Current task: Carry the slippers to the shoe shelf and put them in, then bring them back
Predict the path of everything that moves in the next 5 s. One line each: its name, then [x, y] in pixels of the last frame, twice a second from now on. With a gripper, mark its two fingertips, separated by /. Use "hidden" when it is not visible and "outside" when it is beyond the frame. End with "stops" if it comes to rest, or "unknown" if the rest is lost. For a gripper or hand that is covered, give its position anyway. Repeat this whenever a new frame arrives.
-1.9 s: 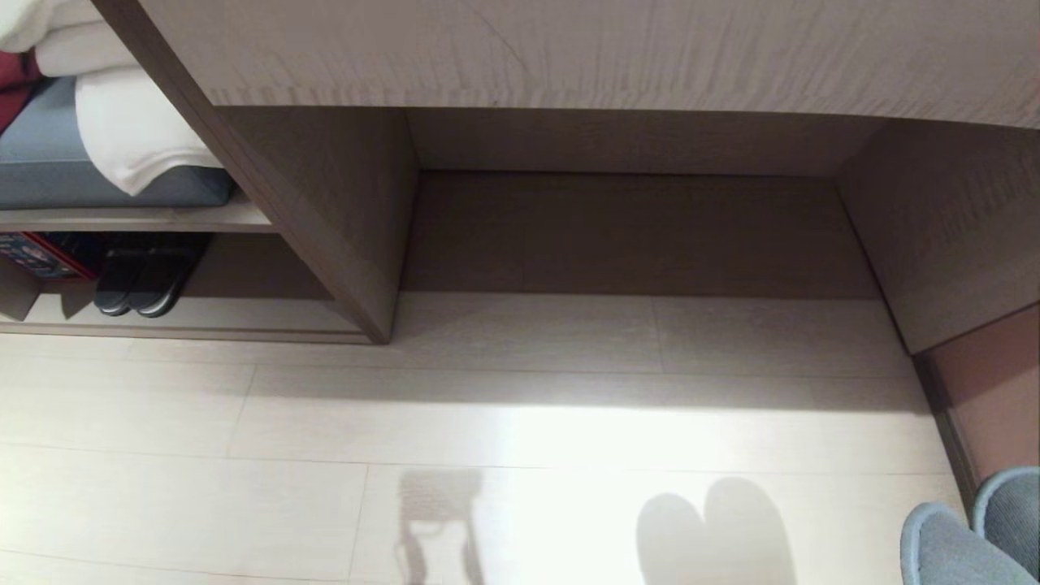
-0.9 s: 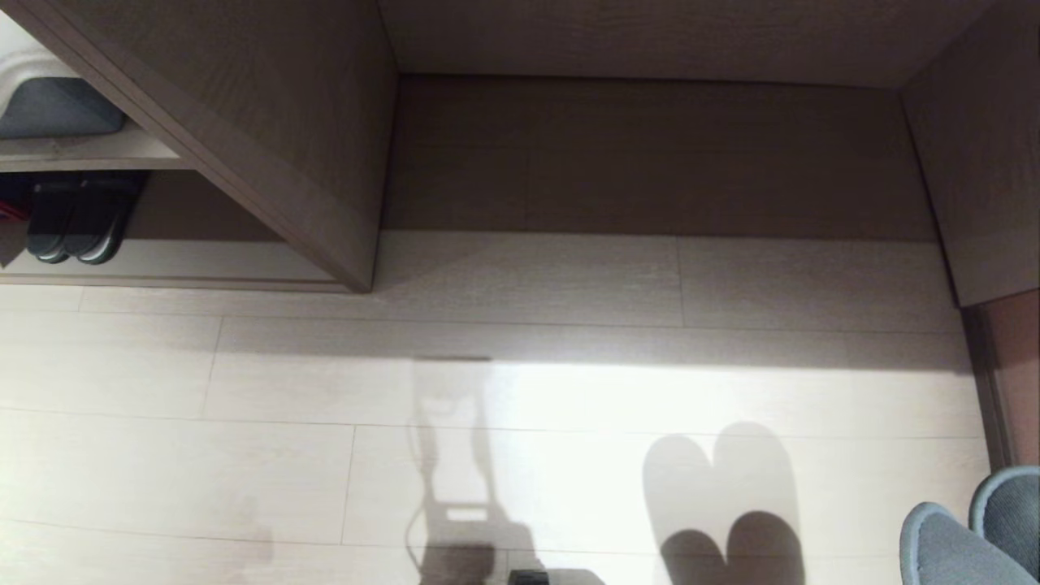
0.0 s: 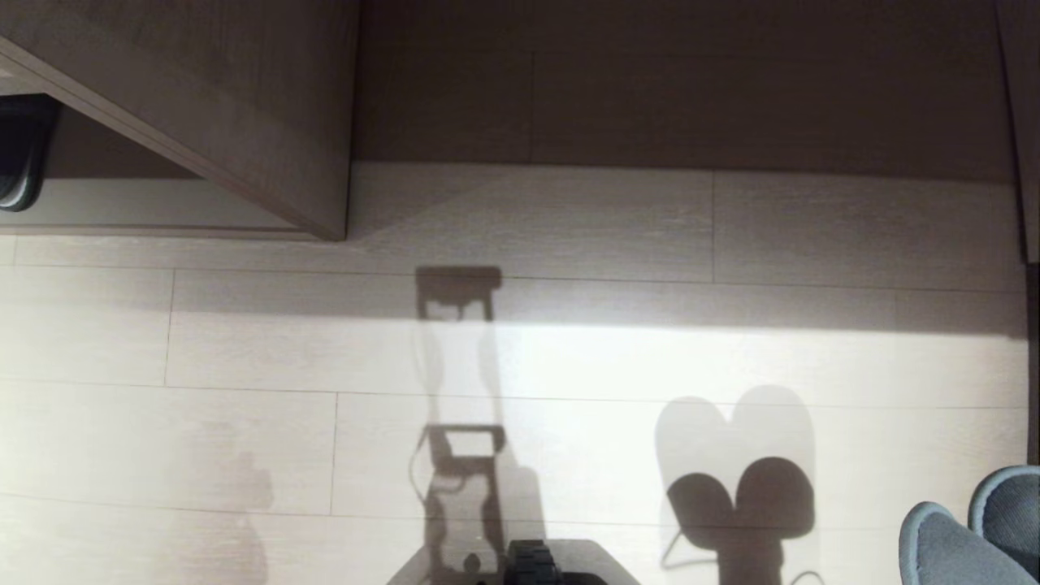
dark gray slipper: [959, 556] [959, 556] [960, 555] [966, 550] [1011, 459] [973, 170] [892, 183] [811, 195] [741, 206] stops
dark gray slipper: [1014, 520] [1014, 520] [1014, 520] [1015, 513] [1034, 419] hidden hidden hidden [837, 184] stops
robot's right gripper: outside outside outside outside outside [998, 150]/[1002, 149] [881, 85]/[884, 85] [820, 142]/[846, 138] [775, 195]/[840, 188] [771, 232]/[851, 221] [802, 242]/[879, 229]

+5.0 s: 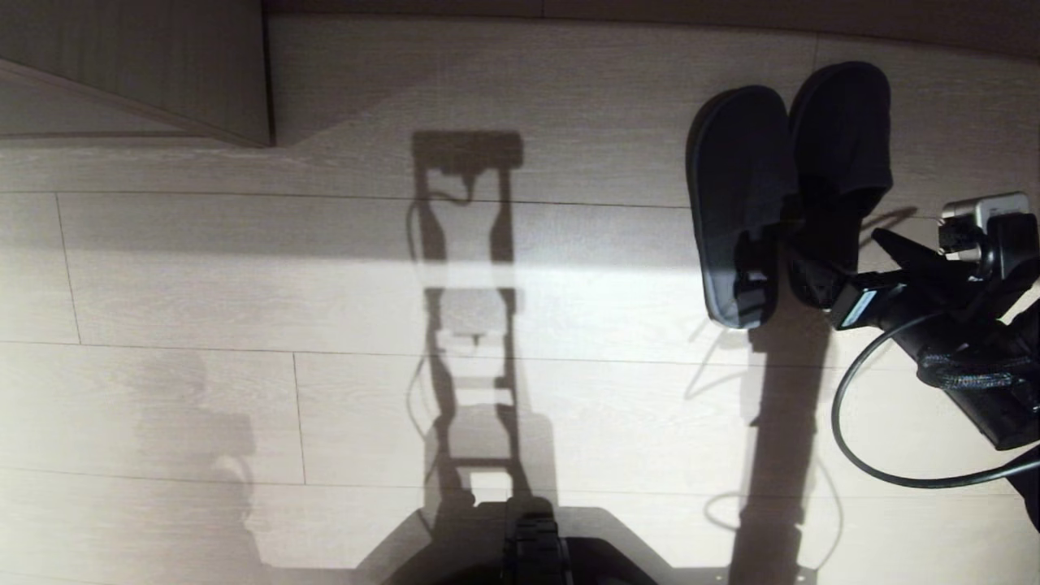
dark gray slipper: [741, 205] [741, 205] [741, 205] [734, 212] [723, 223] [706, 240] [687, 267] [670, 293] [654, 319] [644, 343] [637, 366]
dark gray slipper: [837, 184] [837, 184] [837, 184] [827, 191] [809, 202] [784, 220] [758, 249] [733, 277] [710, 304] [695, 330] [685, 354]
robot's right gripper: [802, 242]/[879, 229] [1006, 220]/[1010, 220] outside outside outside stops

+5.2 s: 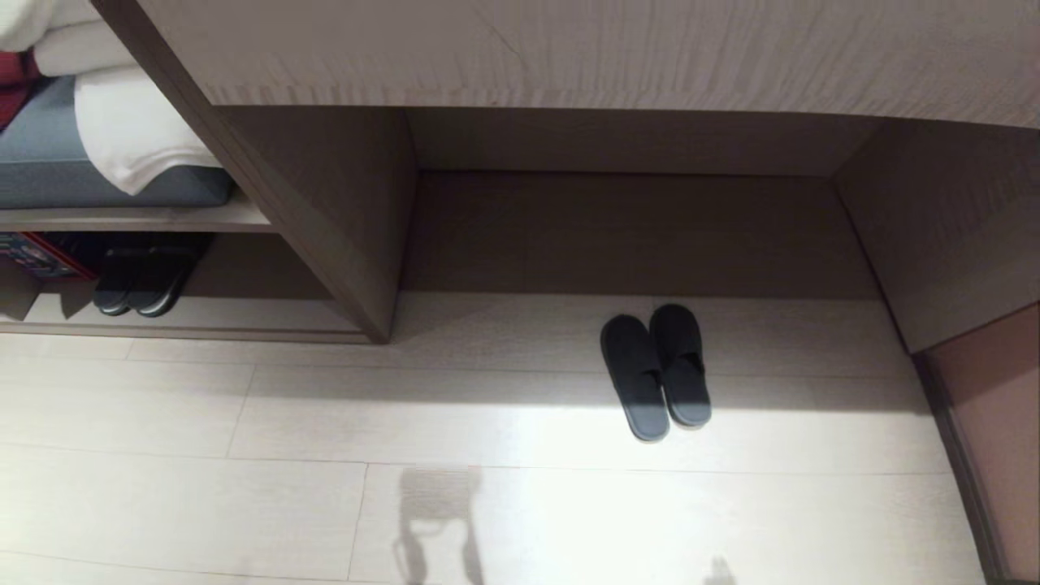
dark gray slipper: [634, 375] [628, 400] [624, 423] [621, 447] [619, 471] [618, 496] [618, 513] [625, 515] [652, 514] [688, 513] [725, 511]
dark gray slipper: [681, 364] [673, 388] [667, 412] [662, 436] [658, 461] [656, 486] [655, 504] [661, 505] [687, 503] [722, 501] [758, 499]

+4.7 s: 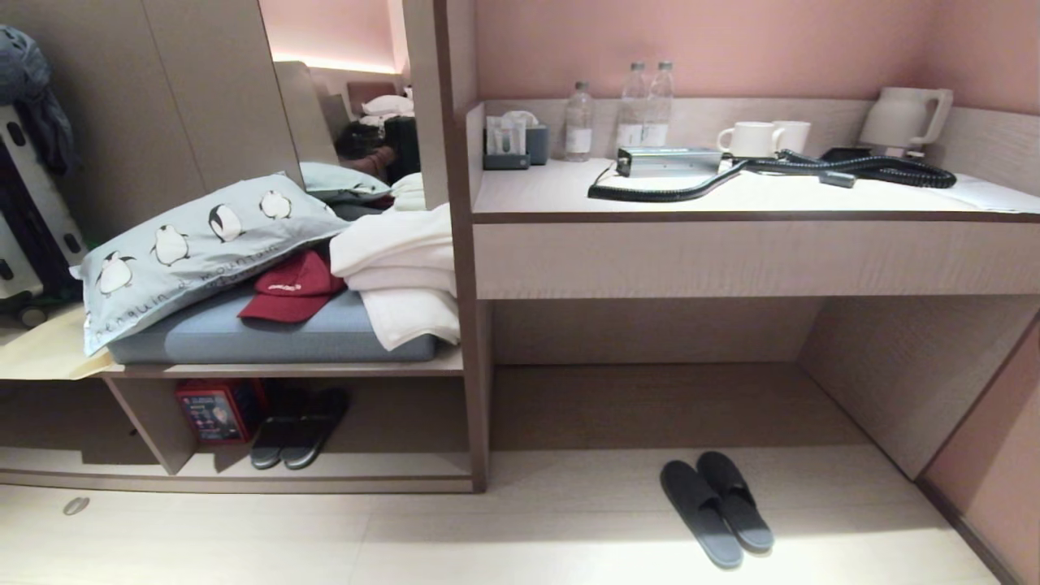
dark gray slipper: [700, 512] [737, 511] [772, 509] [794, 503] [780, 483] [763, 457] [746, 431] [732, 409] [720, 389] [708, 370] [700, 357]
dark gray slipper: [735, 501] [770, 498] [803, 496] [824, 490] [810, 470] [792, 446] [773, 421] [758, 400] [745, 382] [733, 366] [724, 353]

